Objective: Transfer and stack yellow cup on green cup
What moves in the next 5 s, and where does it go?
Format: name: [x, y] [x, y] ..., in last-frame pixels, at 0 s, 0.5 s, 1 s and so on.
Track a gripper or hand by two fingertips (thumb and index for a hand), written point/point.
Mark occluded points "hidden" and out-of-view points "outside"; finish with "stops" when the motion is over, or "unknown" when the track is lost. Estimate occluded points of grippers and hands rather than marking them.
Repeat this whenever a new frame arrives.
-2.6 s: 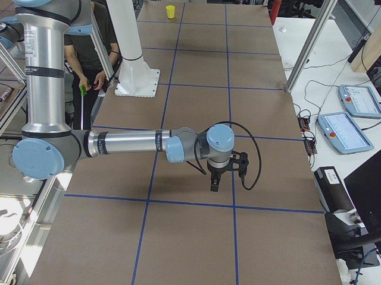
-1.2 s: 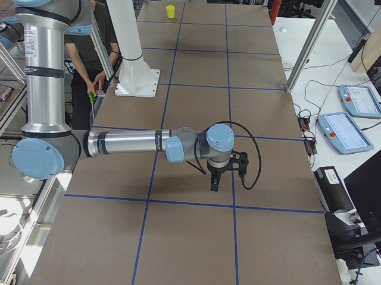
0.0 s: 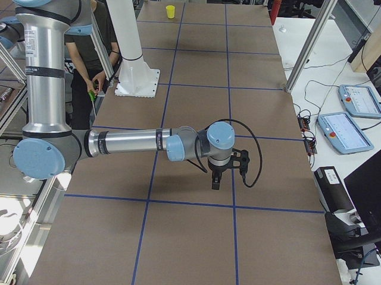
robot's left gripper: outside outside outside outside/[217, 1] [211, 9]/[218, 14] [202, 19]/[212, 22] [188, 15]/[198, 18] [176, 11]/[185, 11] [171, 15]/[180, 14] [169, 16]/[178, 15] [168, 15]/[177, 14]

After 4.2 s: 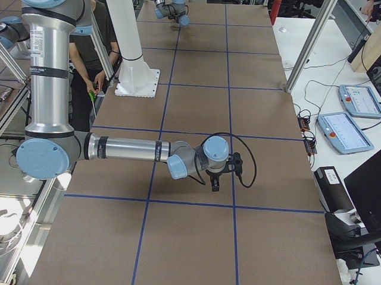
yellow cup: hidden hidden hidden hidden hidden hidden hidden hidden [196, 5] [218, 8] [230, 20]
robot's left gripper: [170, 15]/[179, 14] [169, 16]/[178, 15] [167, 14]/[176, 13] [166, 14]/[175, 13] [166, 13]/[174, 12] [166, 13]/[172, 12] [166, 6]/[173, 6] outside/[184, 2] [196, 4]/[202, 8] [215, 6]/[220, 12] [234, 23]/[237, 29]
robot's right gripper: [213, 167]/[214, 186] [212, 167]/[214, 186] [212, 165]/[214, 184] [211, 164]/[213, 183] [210, 163]/[212, 182] [209, 162]/[211, 180] [209, 161]/[211, 180] [210, 159]/[213, 177] [216, 155]/[220, 173] [220, 155]/[224, 173] [225, 148]/[230, 165]

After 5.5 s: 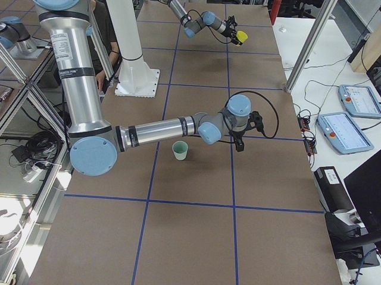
robot's left gripper: [240, 51]/[240, 56] [235, 63]/[231, 67] [232, 69]/[225, 74] [224, 73]/[217, 77] [218, 76]/[210, 79] [217, 76]/[209, 79] [217, 75]/[208, 78] [216, 75]/[208, 78] [215, 75]/[207, 78] [215, 74]/[204, 78] [215, 71]/[203, 75]
robot's right gripper: [237, 114]/[242, 130] [237, 87]/[240, 101] [232, 73]/[234, 86] [223, 69]/[225, 82] [216, 69]/[218, 81] [212, 70]/[214, 81] [211, 71]/[213, 81] [211, 73]/[212, 80] [211, 73]/[212, 78] [211, 74]/[211, 76] [209, 76]/[209, 77]

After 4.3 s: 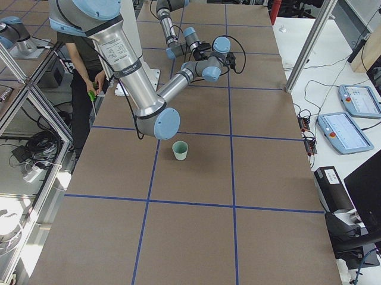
yellow cup: hidden hidden hidden hidden hidden [198, 124] [193, 131] [188, 137] [185, 141] [182, 144] [181, 145]
robot's left gripper: [215, 75]/[205, 78] [215, 72]/[203, 76] [214, 70]/[202, 74] [217, 69]/[205, 73] [227, 64]/[219, 71] [243, 55]/[239, 64] [252, 43]/[250, 52] stops
robot's right gripper: [211, 74]/[211, 76] [209, 75]/[210, 76] [210, 77]/[210, 78] [217, 86]/[217, 87] [209, 110]/[208, 111] [193, 129]/[193, 129] [187, 138]/[186, 139] [184, 142]/[184, 143] [181, 142]/[181, 143] [179, 146]/[178, 146] [179, 146]/[179, 148]

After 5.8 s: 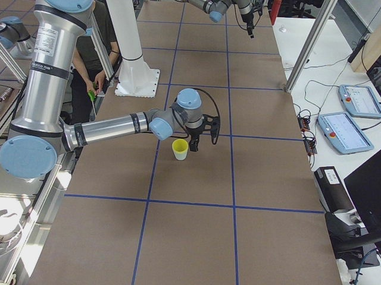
hand on the right: [95, 84]/[96, 92] [95, 84]/[97, 92] [95, 84]/[97, 92] [95, 84]/[97, 92] [95, 84]/[97, 92] [95, 84]/[96, 92] [95, 84]/[96, 91] outside outside [96, 76]/[99, 83] [96, 81]/[97, 88]
robot's left gripper: [252, 29]/[252, 37] [244, 10]/[242, 16] [231, 2]/[228, 6] outside/[224, 1] outside stops
robot's right gripper: [200, 133]/[196, 149] [223, 135]/[222, 152] [232, 134]/[232, 150] [233, 135]/[234, 151] [234, 134]/[237, 151] [231, 137]/[233, 154] [231, 136]/[233, 153] [231, 136]/[233, 153] [230, 136]/[232, 153] [230, 135]/[232, 152] [229, 132]/[232, 149]

